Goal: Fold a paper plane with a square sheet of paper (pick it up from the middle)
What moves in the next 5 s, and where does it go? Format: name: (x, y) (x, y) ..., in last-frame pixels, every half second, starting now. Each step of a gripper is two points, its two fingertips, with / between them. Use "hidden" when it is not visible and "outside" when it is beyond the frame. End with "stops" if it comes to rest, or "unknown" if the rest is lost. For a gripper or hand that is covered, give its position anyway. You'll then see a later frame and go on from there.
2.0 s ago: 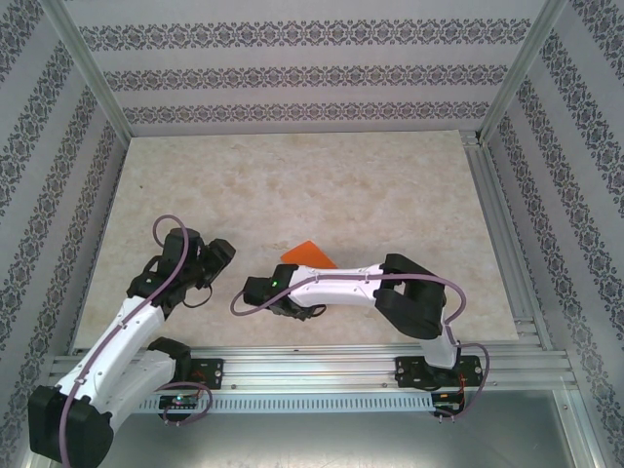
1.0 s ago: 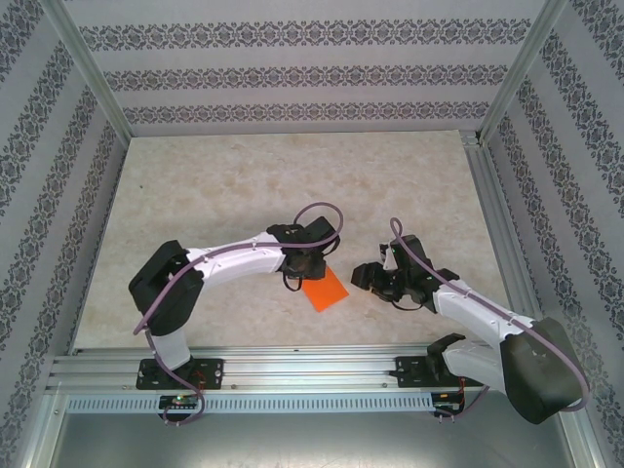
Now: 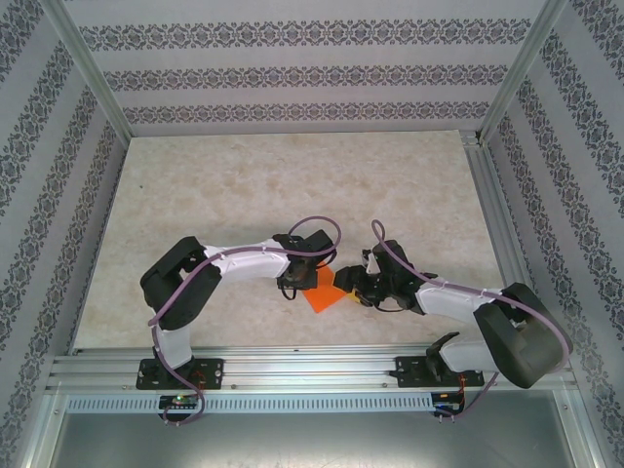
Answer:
robot's left gripper: (296, 283)/(300, 283) (297, 283)/(307, 281) (305, 283)/(315, 278) (312, 279)/(321, 274) (320, 280)/(329, 275) (321, 280)/(334, 272) (321, 283)/(336, 272) (315, 284)/(332, 270) (310, 274)/(323, 265) (289, 267)/(299, 262) (285, 271)/(294, 266)
robot's right gripper: (332, 285)/(343, 294) (327, 277)/(337, 286) (325, 275)/(334, 285) (333, 277)/(342, 286) (337, 274)/(345, 282) (333, 274)/(341, 283) (335, 274)/(342, 281) (332, 272)/(339, 281) (332, 278)/(341, 287) (337, 288)/(348, 298) (327, 275)/(335, 283)

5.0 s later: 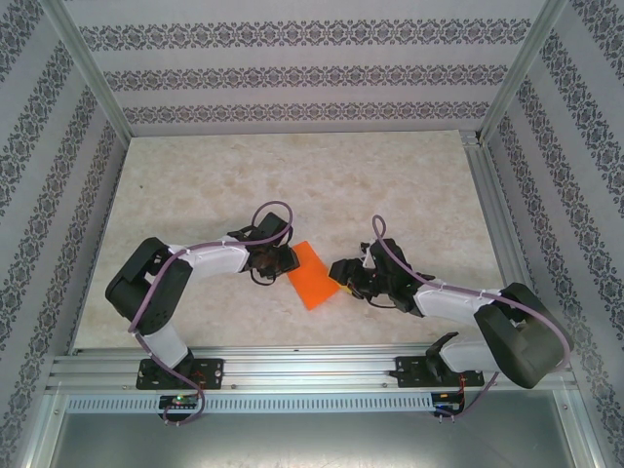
robot's left gripper: (285, 271)/(294, 266) (288, 267)/(297, 263) (287, 264)/(304, 262) (312, 292)/(334, 302) (315, 289)/(333, 299) (321, 289)/(327, 293) (306, 289)/(307, 289) (299, 282)/(300, 282) (298, 283)/(299, 283) stops
robot's right gripper: (327, 275)/(335, 283) (318, 271)/(325, 279) (320, 269)/(326, 277) (318, 269)/(323, 277) (318, 266)/(323, 274) (320, 266)/(326, 274) (325, 261)/(332, 270) (328, 268)/(337, 275) (312, 282)/(320, 287) (304, 287)/(306, 288) (300, 287)/(301, 288)

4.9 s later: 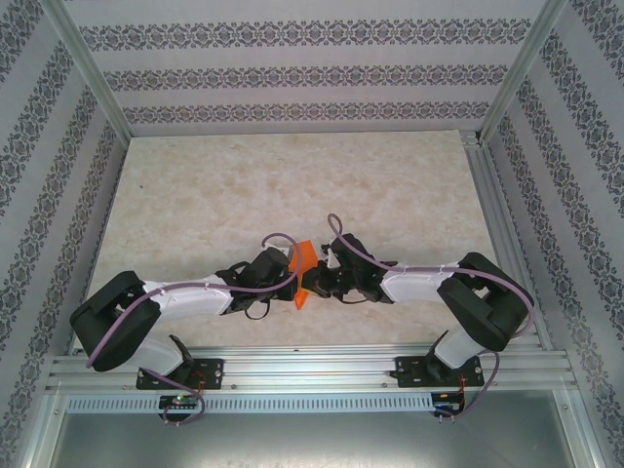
robot's right gripper: (299, 287)/(301, 288) (298, 291)/(300, 292) (298, 294)/(299, 295) (299, 298)/(301, 299) stops

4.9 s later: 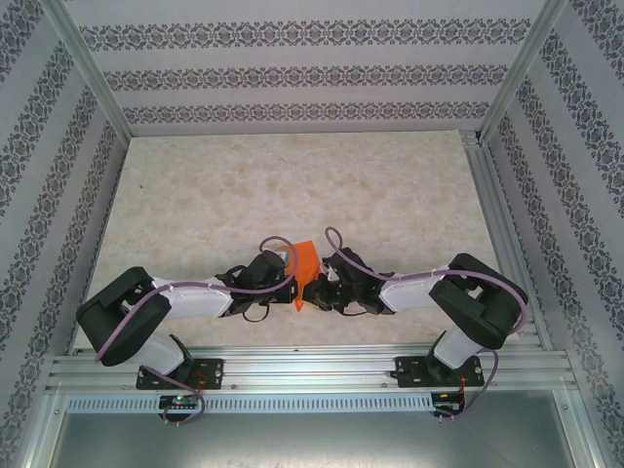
robot's right gripper: (300, 300)/(302, 301) (298, 300)/(300, 301) (297, 300)/(299, 301) (296, 303)/(298, 305) (296, 303)/(298, 305) (296, 302)/(298, 304) (297, 304)/(300, 305) (303, 306)/(305, 307) (298, 304)/(300, 305) (300, 295)/(302, 296) (310, 287)/(312, 288)

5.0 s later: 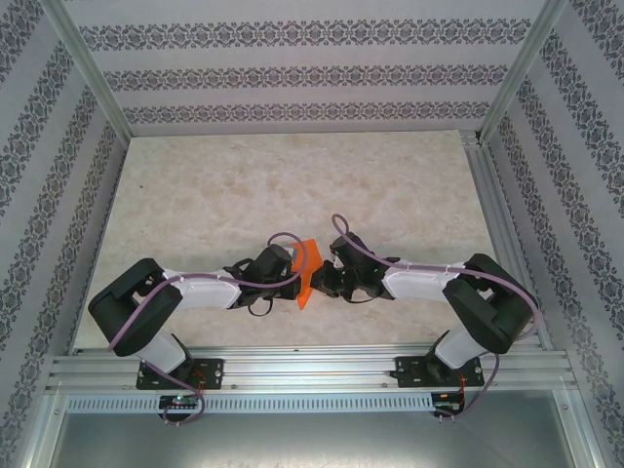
robot's left gripper: (298, 286)/(298, 286) (298, 286)/(298, 286) (297, 286)/(298, 286) (298, 286)/(298, 286) (297, 286)/(298, 286) (297, 286)/(298, 286) (296, 287)/(297, 287) (295, 287)/(296, 287) (294, 287)/(295, 287) (293, 287)/(295, 288) (275, 274)/(288, 274)
robot's right gripper: (310, 287)/(312, 288) (307, 288)/(309, 289) (308, 279)/(311, 280) (311, 273)/(313, 274) (313, 275)/(316, 276) (316, 266)/(319, 267) (318, 271)/(320, 272) (318, 272)/(320, 273) (306, 272)/(309, 274) (305, 289)/(307, 291) (301, 291)/(304, 293)

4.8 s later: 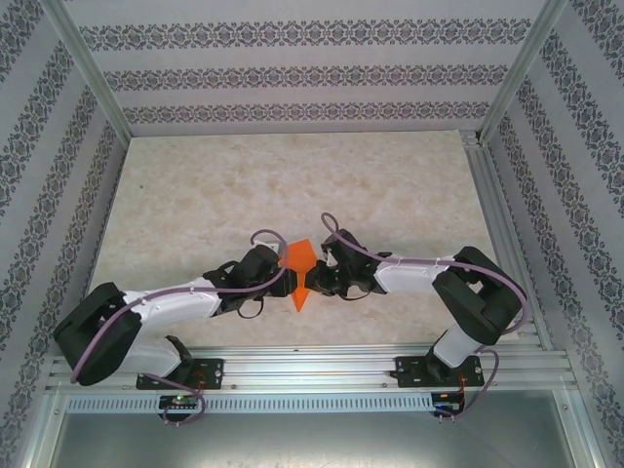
robot's left gripper: (283, 280)/(294, 280) (267, 272)/(277, 270) (283, 277)/(285, 276) (288, 282)/(288, 282) (288, 281)/(289, 281) (287, 281)/(288, 281) (287, 282)/(288, 281) (282, 263)/(290, 260) (254, 282)/(266, 272) (237, 274)/(248, 261) (227, 276)/(238, 263)
robot's right gripper: (305, 288)/(307, 289) (295, 294)/(298, 295) (293, 295)/(295, 296) (292, 295)/(295, 296) (287, 299)/(290, 300) (292, 307)/(296, 308) (292, 308)/(295, 309) (301, 280)/(308, 281) (292, 278)/(303, 277) (280, 286)/(297, 279) (286, 290)/(300, 284)

